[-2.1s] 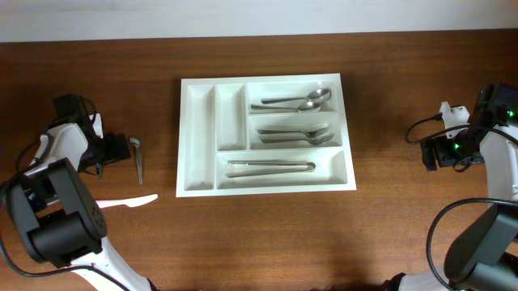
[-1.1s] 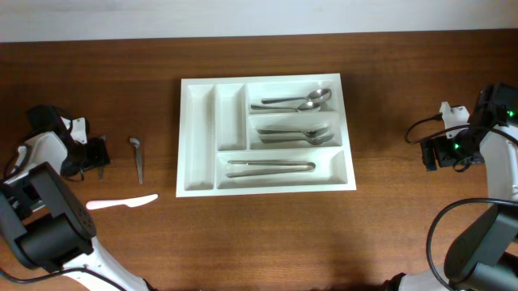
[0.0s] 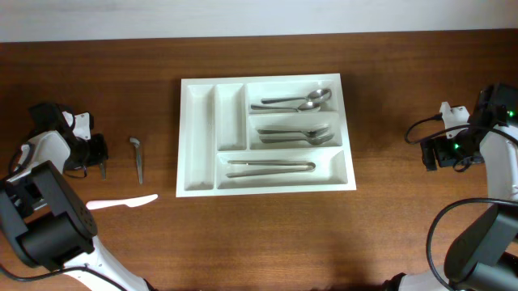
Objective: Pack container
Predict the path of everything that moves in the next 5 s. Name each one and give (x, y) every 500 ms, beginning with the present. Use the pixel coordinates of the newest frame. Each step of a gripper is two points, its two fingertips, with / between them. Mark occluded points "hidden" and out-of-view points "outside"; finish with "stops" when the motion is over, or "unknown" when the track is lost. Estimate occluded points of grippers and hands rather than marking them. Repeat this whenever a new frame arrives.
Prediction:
small metal teaspoon: (102, 157) (110, 126) (169, 107) (198, 114) (199, 125) stops
robot's left gripper: (97, 155)/(99, 154) (107, 124)/(110, 124) (181, 99)/(183, 100) (193, 107)/(198, 106) (180, 103)/(207, 101) (127, 123)/(165, 112) (124, 159)/(161, 148) (111, 164)/(146, 149) (118, 162)/(151, 147) (125, 163)/(149, 153) (135, 159)/(140, 157)

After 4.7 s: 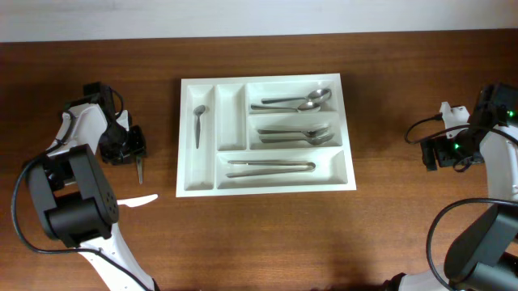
small metal teaspoon: (138, 158) (142, 155) (150, 135) (197, 133) (208, 134) stops
robot's left gripper: (131, 160)/(143, 155) (138, 158)/(139, 158) (147, 138)/(147, 138) (204, 128)/(205, 128) (190, 130)/(215, 127) (112, 149)/(147, 129) (112, 189)/(131, 153) (112, 216)/(121, 181) (117, 224)/(127, 189) (118, 218)/(126, 183) (120, 220)/(127, 185)

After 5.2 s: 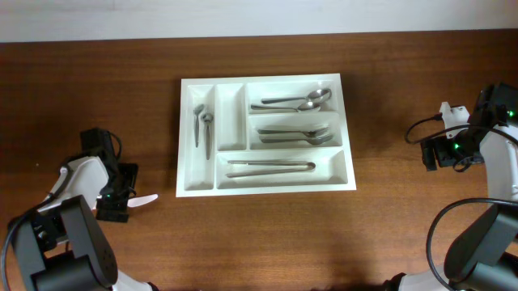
white plastic knife: (122, 202) (122, 202) (122, 203) (119, 207) (121, 190) (149, 131) (196, 119) (219, 113) (234, 123) stops
robot's left gripper: (120, 218)/(127, 183) (120, 218)/(127, 183) (120, 211)/(124, 193) (117, 208)/(117, 207) (114, 200)/(115, 198) (179, 120)/(181, 119) (222, 107)/(224, 107) (221, 106)/(229, 106) (207, 96)/(243, 96) (137, 80)/(182, 73) (102, 138)/(156, 127)

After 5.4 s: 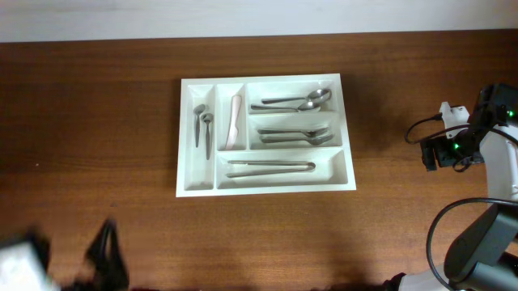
robot's left gripper: (56, 236)/(118, 220) (130, 211)/(177, 211) (128, 199)/(180, 208) (143, 173)/(190, 186) (136, 170)/(185, 182) (135, 175)/(183, 184) (143, 180)/(187, 189) stops
robot's right gripper: (425, 161)/(465, 155) (425, 161)/(465, 155) (425, 161)/(465, 155) (425, 161)/(465, 155) (425, 161)/(465, 155) (425, 161)/(465, 155) (425, 161)/(465, 155) (425, 161)/(465, 155) (425, 161)/(465, 155) (425, 160)/(465, 155) (404, 97)/(452, 80)

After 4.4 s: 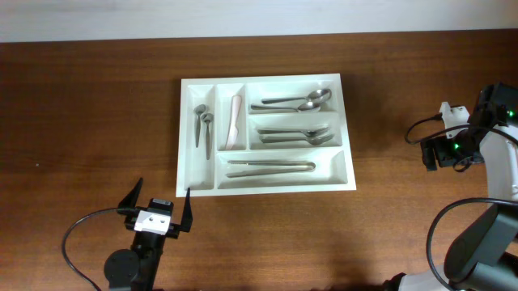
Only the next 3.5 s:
robot's right gripper: (425, 161)/(465, 155) (420, 112)/(465, 100) (380, 122)/(436, 103) (370, 172)/(427, 153) (370, 172)/(424, 159) (367, 170)/(418, 161) (359, 177)/(404, 167) (356, 182)/(399, 172)

